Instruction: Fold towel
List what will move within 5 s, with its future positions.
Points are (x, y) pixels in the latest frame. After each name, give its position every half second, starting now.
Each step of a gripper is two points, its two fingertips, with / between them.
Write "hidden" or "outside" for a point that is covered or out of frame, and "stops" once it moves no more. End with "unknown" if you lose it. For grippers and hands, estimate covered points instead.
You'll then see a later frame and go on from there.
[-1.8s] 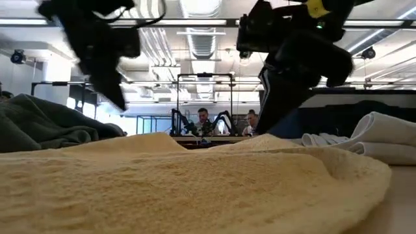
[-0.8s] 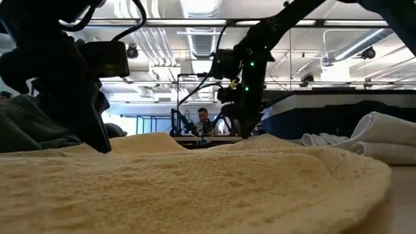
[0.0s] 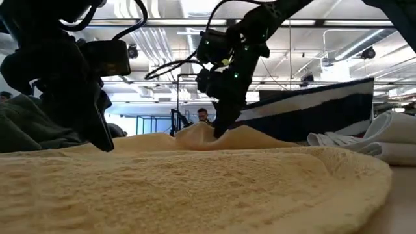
navy and white striped towel: (311, 117) (307, 116) (321, 118) (332, 121) (333, 121) (334, 121) (334, 121) (338, 117) (336, 118) (335, 120) (333, 121)
left gripper: (108, 151)/(113, 149) (108, 151)/(113, 149) (108, 151)/(114, 149) (102, 154)/(108, 152) (92, 159)/(99, 156) (86, 162)/(94, 159) (86, 162)/(94, 159) (84, 162)/(92, 159) (104, 157)/(110, 154) (124, 152)/(128, 150) (144, 147)/(147, 146)
right gripper: (218, 138)/(214, 136) (226, 138)/(223, 136) (237, 129)/(234, 128) (239, 128)/(236, 126) (235, 134)/(232, 132) (237, 141)/(233, 139) (246, 147)/(242, 145) (259, 146)/(254, 144) stops

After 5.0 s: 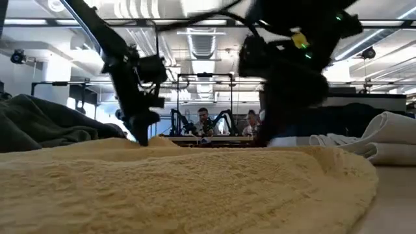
yellow towel: (177, 187) (163, 184) (149, 180) (135, 177) (172, 155) (208, 133) (208, 151) (207, 169) (207, 187) stops
left gripper: (144, 147)/(147, 146) (100, 150)/(108, 148) (57, 153)/(68, 150) (13, 156)/(29, 152) outside outside outside outside outside outside outside
right gripper: (259, 148)/(255, 146) (241, 135)/(235, 131) (223, 122)/(216, 116) (205, 109)/(196, 101) outside outside outside outside outside outside outside

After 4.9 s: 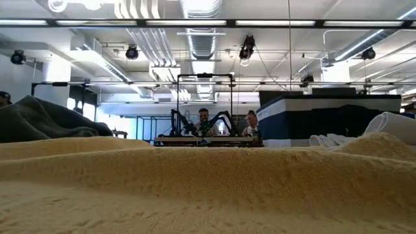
yellow towel: (207, 187) (209, 184) (211, 181) (209, 128) (208, 99) (208, 107) (203, 116) (187, 128) (191, 134) (190, 140) (185, 148)
left gripper: outside outside outside outside outside outside outside (63, 69)/(68, 67) (97, 84)/(100, 82) (122, 98)/(125, 96) (126, 108)/(129, 106)
right gripper: outside outside outside outside outside outside outside (247, 68)/(243, 66) (265, 88)/(263, 86) (270, 114)/(267, 112) (265, 120)/(263, 117)

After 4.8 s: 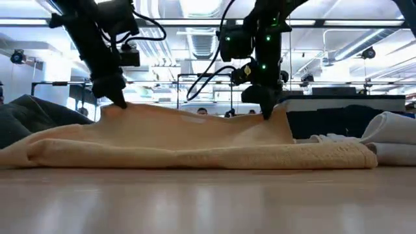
yellow towel: (190, 144) (179, 153) (179, 154) (182, 155) (196, 163) (198, 170) (195, 173) (194, 172) stops
left gripper: (123, 109)/(126, 107) (131, 107)/(133, 104) (123, 110)/(125, 108) (60, 152)/(79, 150) (25, 170)/(52, 166) outside outside outside outside outside outside
right gripper: (267, 120)/(265, 118) (263, 120)/(260, 116) (244, 110)/(241, 108) (277, 154)/(266, 148) (348, 171)/(321, 157) (352, 165)/(312, 158) (315, 180)/(292, 167) (321, 179)/(298, 166) (328, 179)/(303, 165) (326, 179)/(303, 165) (330, 176)/(308, 164)

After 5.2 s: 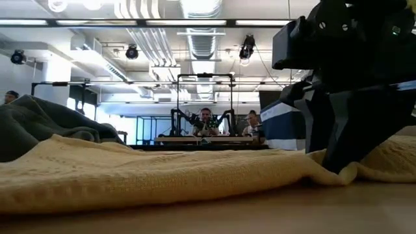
yellow towel: (192, 172) (192, 172) (192, 171) (192, 169) (192, 172) (193, 175) (194, 173) (198, 164) (192, 149) (184, 139) (180, 134)
right gripper: (332, 174)/(311, 162) (328, 174)/(309, 162) (321, 172)/(310, 162) (320, 170)/(311, 162) (327, 168)/(313, 157) (305, 147)/(263, 144) (104, 194)/(97, 179) (100, 184)/(112, 167) (112, 142)/(110, 134) (109, 124)/(107, 116) (112, 113)/(109, 106)

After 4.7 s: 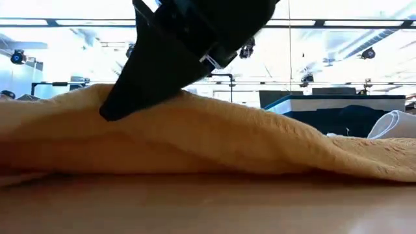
yellow towel: (182, 137) (179, 133) (176, 125) (174, 124) (174, 125) (174, 123) (173, 122) (176, 123) (176, 130) (180, 141) (189, 158)
left gripper: outside outside outside (38, 164)/(62, 133) outside outside outside (27, 186)/(36, 169) outside outside outside
right gripper: (109, 120)/(107, 112) (114, 109)/(110, 101) (118, 94)/(114, 87) (123, 93)/(119, 86) (126, 96)/(122, 89) (126, 94)/(122, 87) (125, 92)/(122, 84) (126, 93)/(122, 86) (127, 102)/(122, 94) (128, 107)/(123, 99) outside

